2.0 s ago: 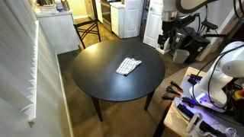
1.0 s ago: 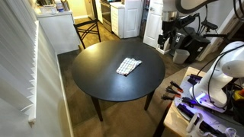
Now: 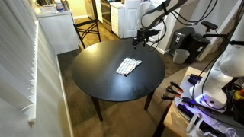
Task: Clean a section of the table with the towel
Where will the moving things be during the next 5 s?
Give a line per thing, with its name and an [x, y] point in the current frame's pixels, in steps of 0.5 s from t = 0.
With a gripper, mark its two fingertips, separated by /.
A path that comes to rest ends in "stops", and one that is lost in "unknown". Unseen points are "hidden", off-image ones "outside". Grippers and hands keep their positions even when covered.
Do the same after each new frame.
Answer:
gripper: [144, 47]/[136, 49] [138, 52]/[130, 54] [137, 52]/[129, 53] [134, 55]/[126, 56] [135, 59]/[128, 62] [135, 61]/[127, 63] [134, 60]/[127, 63] [133, 62]/[126, 64] [130, 62]/[127, 64] [129, 62]/[128, 62] [130, 61]/[129, 61]

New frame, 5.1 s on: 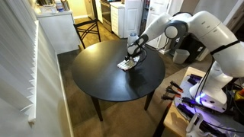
plaid towel: [128, 63] [130, 64] [130, 65] [130, 65] [127, 68] [121, 75] [120, 78] [130, 67] [140, 60] [134, 62] [123, 70]
gripper: [130, 61]/[130, 61] [132, 61]/[131, 61] [133, 62]/[131, 63] [132, 62]/[131, 63] [129, 64]/[129, 65] [120, 74]/[120, 74] [119, 75]/[119, 75] [131, 64]/[130, 64] [143, 57]/[143, 58] [136, 60]/[136, 60] [124, 67]/[124, 67]

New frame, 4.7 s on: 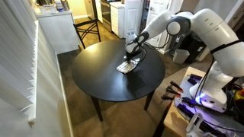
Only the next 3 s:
plaid towel: [128, 65] [120, 73] [120, 74] [128, 69] [135, 64] [136, 65] [137, 65]
gripper: [130, 63]/[129, 63] [121, 70]/[121, 70] [121, 71]/[121, 71] [130, 65]/[130, 65] [138, 61]/[137, 62] [139, 61]/[137, 63] [142, 61]/[137, 64]

